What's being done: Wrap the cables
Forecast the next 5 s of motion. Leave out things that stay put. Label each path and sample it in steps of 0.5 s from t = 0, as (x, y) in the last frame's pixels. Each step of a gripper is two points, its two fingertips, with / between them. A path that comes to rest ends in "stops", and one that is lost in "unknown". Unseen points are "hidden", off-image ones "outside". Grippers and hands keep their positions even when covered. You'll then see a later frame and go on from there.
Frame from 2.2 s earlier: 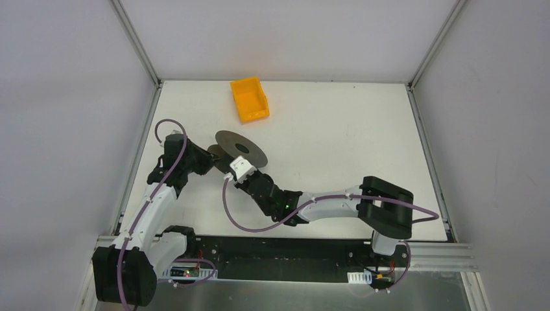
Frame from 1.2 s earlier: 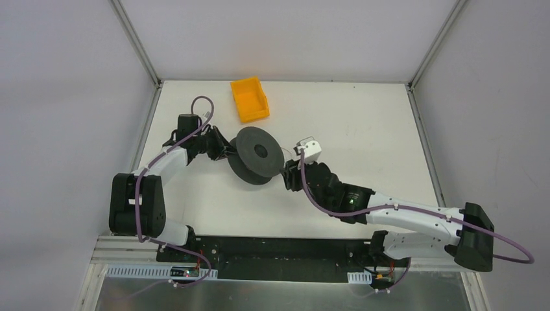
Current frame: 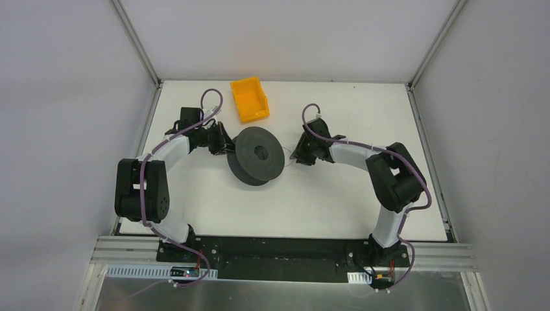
dark grey spool: (256, 155) (256, 156) (258, 156) (259, 151) (262, 150) (263, 149) stops
thin red cable: (278, 158) (278, 158) (270, 166) (264, 166) (266, 166) stops
robot's right gripper: (292, 157)/(297, 160) (295, 158)/(295, 158) (285, 167)/(285, 167) (276, 163)/(276, 163) (274, 164)/(274, 164) (274, 163)/(274, 163) (273, 161)/(273, 161) (273, 161)/(273, 161) (273, 161)/(273, 161) (276, 164)/(276, 164) (278, 164)/(279, 166)

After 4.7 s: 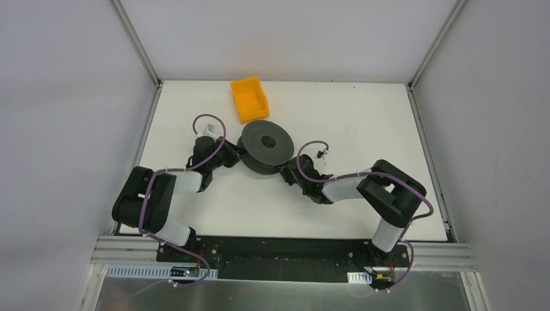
dark grey spool: (266, 146) (266, 146) (265, 150) (263, 153) (262, 155) (259, 156) (260, 155) (260, 155) (260, 155) (262, 155) (266, 153)
thin red cable: (268, 164) (269, 165) (269, 168) (267, 172) (265, 174) (262, 175) (266, 175) (266, 175) (266, 175) (269, 175) (272, 173)
robot's left gripper: (249, 151)/(249, 151) (249, 151)/(249, 151) (247, 155)/(248, 153) (244, 158)/(247, 156) (242, 162)/(245, 159) (238, 162)/(242, 159) (235, 167)/(238, 163) (236, 167)/(238, 165) (242, 169)/(243, 168) (248, 170)/(249, 169) (249, 168)/(250, 167)
robot's right gripper: (277, 164)/(277, 165) (279, 164)/(280, 166) (278, 169)/(279, 170) (291, 164)/(291, 166) (295, 166)/(295, 167) (295, 166)/(296, 168) (295, 166)/(296, 167) (296, 166)/(297, 168) (299, 168)/(300, 170) stops

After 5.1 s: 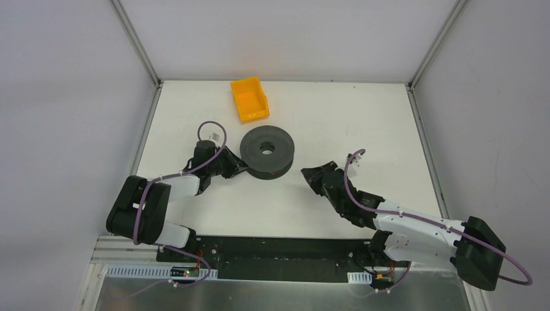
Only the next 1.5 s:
robot's left gripper: (249, 166)/(250, 164) (245, 167)/(247, 165) (226, 155)/(233, 152) (221, 156)/(241, 161)
robot's right gripper: (303, 170)/(304, 172) (302, 172)/(304, 174) (305, 163)/(320, 169) (319, 165)/(344, 171)

